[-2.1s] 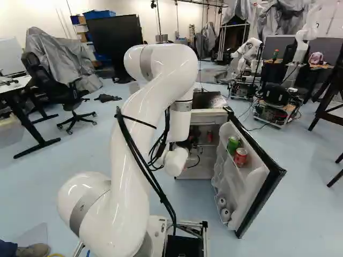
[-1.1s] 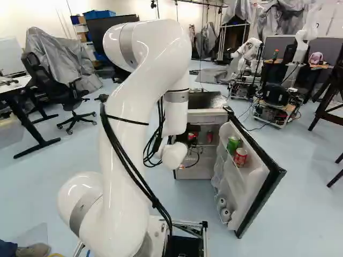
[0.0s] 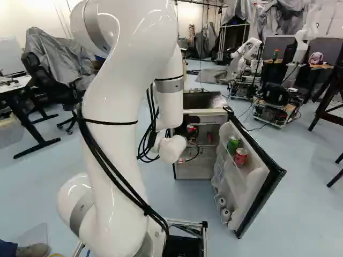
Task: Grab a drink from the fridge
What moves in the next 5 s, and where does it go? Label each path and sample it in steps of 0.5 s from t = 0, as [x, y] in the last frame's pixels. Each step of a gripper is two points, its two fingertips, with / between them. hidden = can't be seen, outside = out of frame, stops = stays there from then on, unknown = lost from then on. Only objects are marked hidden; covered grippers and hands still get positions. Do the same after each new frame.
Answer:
red soda can: [191, 133] [191, 130] [190, 125] [189, 119] [189, 114] [190, 110] [190, 106] [190, 104] stops
robot's right gripper: [188, 128]/[196, 130] [188, 124]/[196, 125] [188, 119]/[196, 120] [188, 113]/[196, 114] [188, 106]/[197, 107] [188, 103]/[197, 104] [188, 100]/[197, 100] stops

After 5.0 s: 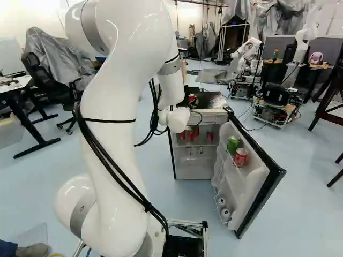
robot's right gripper: [189, 97]/[196, 98] [189, 96]/[196, 96] [189, 96]/[196, 96] [183, 97]/[202, 97] [182, 96]/[202, 96] [183, 93]/[205, 93] [194, 96]/[216, 97] [209, 101]/[232, 107] [222, 104]/[245, 114] [233, 101]/[257, 112] [240, 104]/[264, 117]

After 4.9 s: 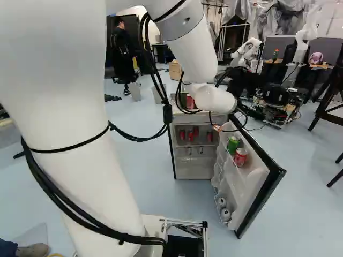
black mini fridge door: [244, 173] [244, 173] [244, 173] [244, 173] [244, 173] [244, 173] [244, 173] [240, 174] [230, 175] [218, 171] [209, 167]
robot's right gripper: [239, 103]/[263, 116] [244, 108]/[267, 123] [246, 114]/[268, 131] [251, 122]/[271, 140] [259, 128]/[278, 147] [261, 135]/[280, 155] [255, 142]/[272, 162] [250, 147]/[266, 167] [243, 150]/[258, 171] [235, 154]/[249, 175] [229, 155]/[244, 176]

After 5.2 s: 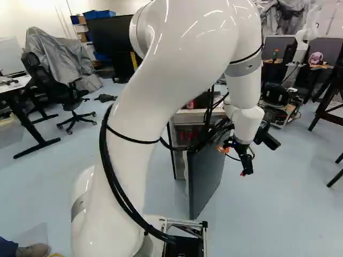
black mini fridge door: [206, 165] [203, 162] [201, 159] [201, 158] [201, 157] [201, 157] [201, 157] [201, 156] [200, 153] [199, 151] [199, 149]
robot's right gripper: [228, 154]/[242, 175] [224, 155]/[238, 176] [223, 156]/[239, 176] [221, 153]/[241, 171] [216, 151]/[238, 165] [210, 146]/[233, 156] [204, 147]/[229, 155] [191, 143]/[215, 147] [180, 139]/[204, 140] [174, 137]/[197, 136] [173, 133]/[194, 131]

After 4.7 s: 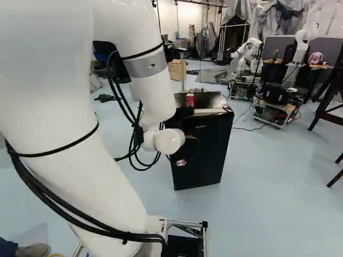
robot's right gripper: [173, 135]/[196, 134] [172, 132]/[194, 130] [173, 129]/[194, 127] [174, 128]/[195, 126] [175, 126]/[195, 124] [175, 125]/[195, 122] [175, 126]/[195, 124] [173, 124]/[194, 122] [173, 113]/[195, 111] [175, 105]/[197, 103] [177, 102]/[198, 100]

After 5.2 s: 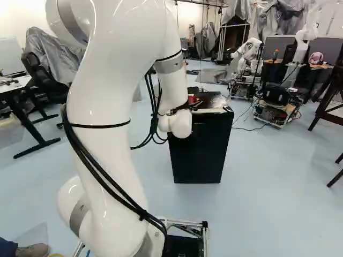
red soda can: [190, 101] [190, 101] [190, 101] [190, 101] [190, 101] [191, 100] [191, 97] [190, 96] [186, 97] [179, 101] [174, 103]
robot's right gripper: [178, 102]/[198, 99] [180, 99]/[200, 97] [184, 98]/[203, 97] [183, 98]/[202, 97] [185, 97]/[199, 97] [188, 96]/[196, 96] [188, 91]/[196, 91] [188, 90]/[195, 90] [184, 91]/[192, 91] [177, 95]/[185, 95] [168, 103]/[176, 103]

